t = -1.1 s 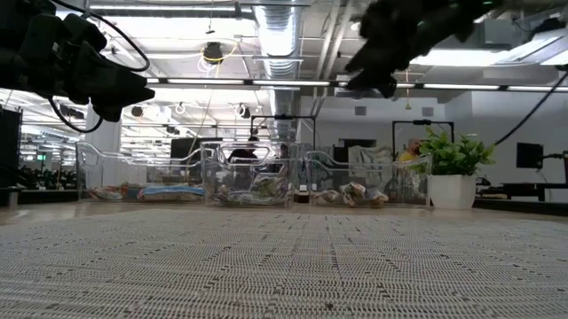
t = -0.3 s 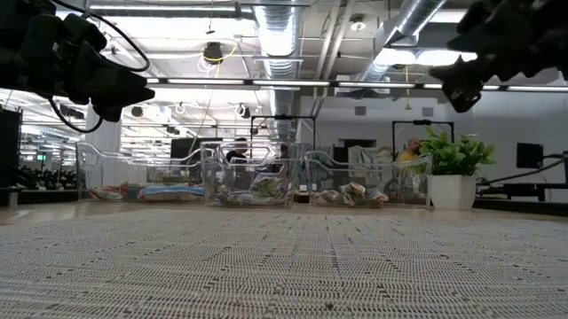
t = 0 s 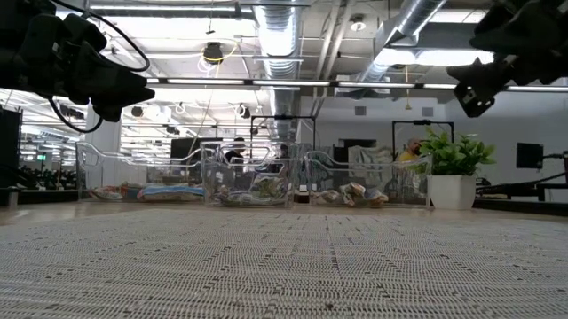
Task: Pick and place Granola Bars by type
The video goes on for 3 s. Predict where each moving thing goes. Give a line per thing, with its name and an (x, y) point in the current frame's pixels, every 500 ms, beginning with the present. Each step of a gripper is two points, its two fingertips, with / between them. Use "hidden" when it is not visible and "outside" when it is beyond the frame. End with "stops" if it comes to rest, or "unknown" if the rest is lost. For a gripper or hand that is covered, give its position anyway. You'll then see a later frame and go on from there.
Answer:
robot's right gripper: (467, 45)/(447, 69) (509, 44)/(480, 69) (477, 63)/(459, 79) (477, 68)/(459, 83) stops

